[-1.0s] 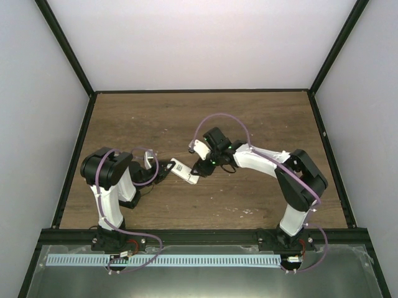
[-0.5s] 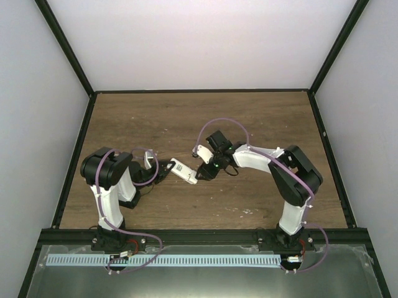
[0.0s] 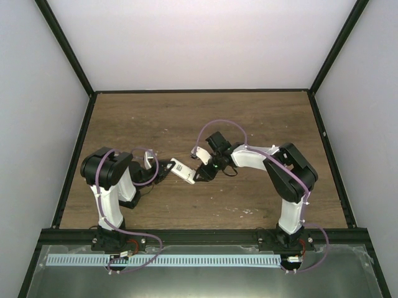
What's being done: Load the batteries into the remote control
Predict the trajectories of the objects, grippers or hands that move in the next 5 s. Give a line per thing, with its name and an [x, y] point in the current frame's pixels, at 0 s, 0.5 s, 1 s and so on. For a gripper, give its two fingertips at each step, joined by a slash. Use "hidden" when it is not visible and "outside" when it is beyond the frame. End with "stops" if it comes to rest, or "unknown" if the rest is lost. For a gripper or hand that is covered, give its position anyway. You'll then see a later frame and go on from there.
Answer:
white remote control: [183, 171] [183, 171] [183, 170] [183, 170] [183, 169] [183, 168] [184, 167] [185, 165] [189, 168] [195, 176] [197, 171]
robot's left gripper: [174, 163]/[174, 162] [174, 163]/[174, 162] [173, 163]/[174, 162] [173, 163]/[174, 161] [174, 162]/[174, 161] [175, 160]/[176, 160] [176, 160]/[176, 159] [177, 157]/[178, 156] [178, 158]/[178, 157] [188, 167]/[188, 166] [190, 160]/[190, 160]
robot's right gripper: [194, 179]/[199, 171] [193, 176]/[197, 170] [191, 175]/[194, 170] [192, 174]/[195, 170] [193, 172]/[195, 169] [194, 171]/[196, 168] [193, 171]/[196, 167] [193, 168]/[196, 165] [191, 165]/[195, 160] [197, 144]/[203, 137] [205, 156]/[209, 151]

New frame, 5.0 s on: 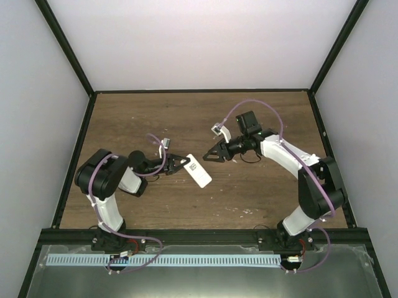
white remote control: [197, 171] [197, 172] [196, 173] [196, 174] [196, 174] [196, 175] [197, 175] [208, 169] [224, 159] [226, 159] [226, 161]
robot's left gripper: [190, 160]/[190, 159] [189, 160]/[189, 159] [189, 161]/[189, 160] [189, 162]/[189, 161] [190, 162]/[189, 161] [190, 162]/[189, 162] [188, 161]/[186, 160] [168, 150]/[169, 150] [154, 148]/[162, 144] [151, 151]/[160, 147] [150, 152]/[160, 149]
robot's right gripper: [205, 157]/[209, 152] [201, 171]/[204, 168] [199, 178]/[201, 176] [199, 179]/[200, 178] [198, 181]/[199, 180] [197, 182]/[197, 182] [197, 183]/[198, 182] [212, 164]/[215, 163] [230, 166]/[233, 164] [229, 167]/[235, 162] [219, 174]/[232, 164]

